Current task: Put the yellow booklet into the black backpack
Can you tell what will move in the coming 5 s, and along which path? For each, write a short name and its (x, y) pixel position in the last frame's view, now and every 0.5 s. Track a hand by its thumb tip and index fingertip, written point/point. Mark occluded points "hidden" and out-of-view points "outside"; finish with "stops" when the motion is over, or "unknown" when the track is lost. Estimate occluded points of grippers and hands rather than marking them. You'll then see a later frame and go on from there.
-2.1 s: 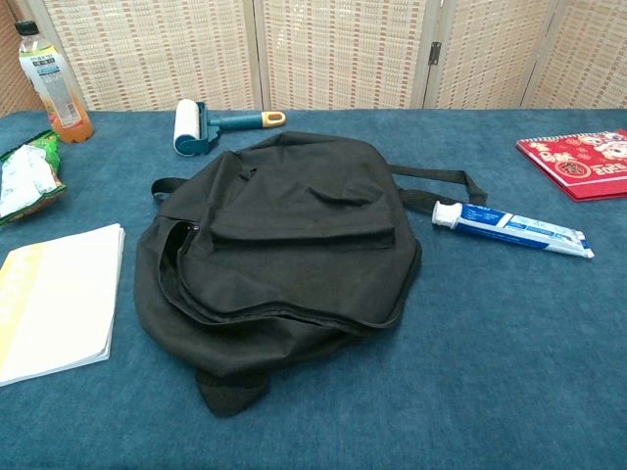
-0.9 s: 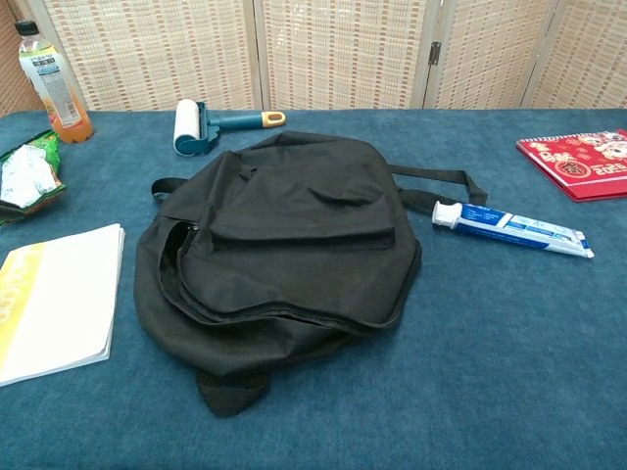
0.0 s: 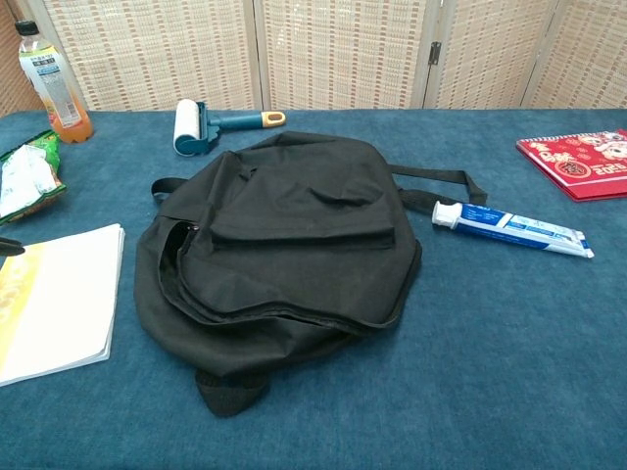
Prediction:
yellow and white booklet: (52, 304) (54, 302) (61, 298) (63, 297) (72, 291) (85, 281) (107, 269) (120, 259) (122, 256) (98, 250) (46, 228)
left hand: (0, 328)/(25, 252) (0, 330)/(29, 255) (0, 325)/(43, 251) (0, 322)/(53, 250) (0, 316)/(64, 248) (29, 308)/(75, 245) (70, 287)/(107, 241) (88, 271)/(104, 254) (90, 267)/(93, 261) (65, 247)/(64, 243) (0, 211)/(0, 187)

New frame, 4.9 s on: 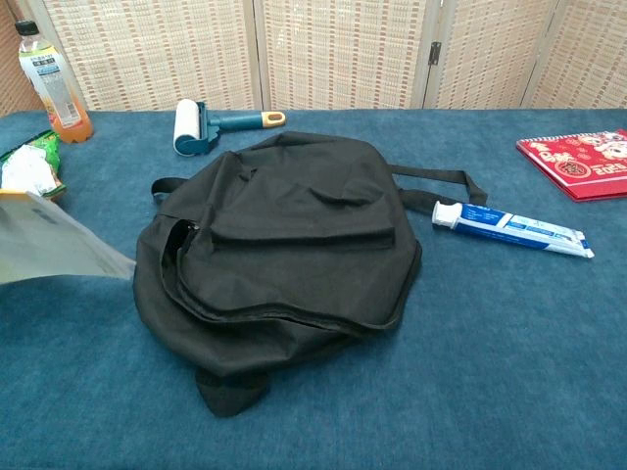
yellow and white booklet: (47, 237) (44, 194) (59, 167) (61, 163) (61, 161) (69, 160) (103, 164) (174, 182) (232, 217) (252, 236) (245, 243)
black backpack: (278, 257) (278, 257) (278, 257) (277, 257) (275, 257) (274, 258) (268, 248) (259, 234) (250, 223) (246, 218) (244, 216)
left hand: (0, 220)/(0, 201) (0, 171)/(0, 132) (0, 137)/(0, 96) (0, 131)/(0, 90) (0, 131)/(0, 90) (0, 127)/(0, 87) (11, 125)/(14, 88) (107, 146)/(114, 122) (204, 196)/(212, 186) (249, 234)/(254, 225) (257, 252)/(262, 243)
right hand: outside (563, 322)/(484, 200) (397, 345)/(335, 259) (365, 300)/(327, 263) (348, 257)/(324, 250) (335, 217)/(320, 209) (295, 147)/(284, 140) (257, 98)/(246, 92) (234, 79)/(224, 74) (232, 73)/(221, 68) (231, 76)/(221, 68)

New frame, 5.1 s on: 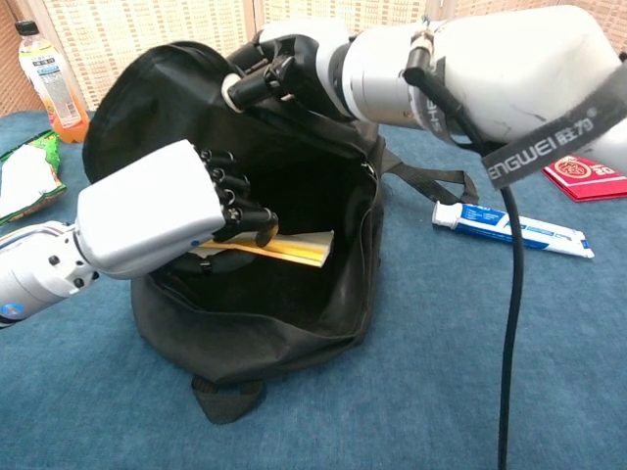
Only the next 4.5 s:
yellow and white booklet: (242, 244) (255, 247) (264, 230) (254, 214) (249, 223) (250, 232) stops
black backpack: (243, 215) (235, 208) (233, 211) (231, 213) (236, 215) (244, 217) (248, 223) (258, 238) (270, 264) (270, 264)
left hand: (257, 255)/(262, 246) (279, 269)/(286, 260) (290, 258)/(297, 248) (279, 243)/(297, 220) (257, 260)/(319, 189) (241, 256)/(297, 154) (178, 247)/(209, 160) (83, 232)/(100, 164) (0, 225)/(6, 155) outside
right hand: (231, 77)/(220, 69) (213, 63)/(203, 55) (202, 67)/(193, 58) (206, 69)/(197, 59) (216, 71)/(207, 61) (235, 68)/(226, 59) (250, 70)/(241, 62) (265, 92)/(254, 75) (369, 164)/(338, 64) outside

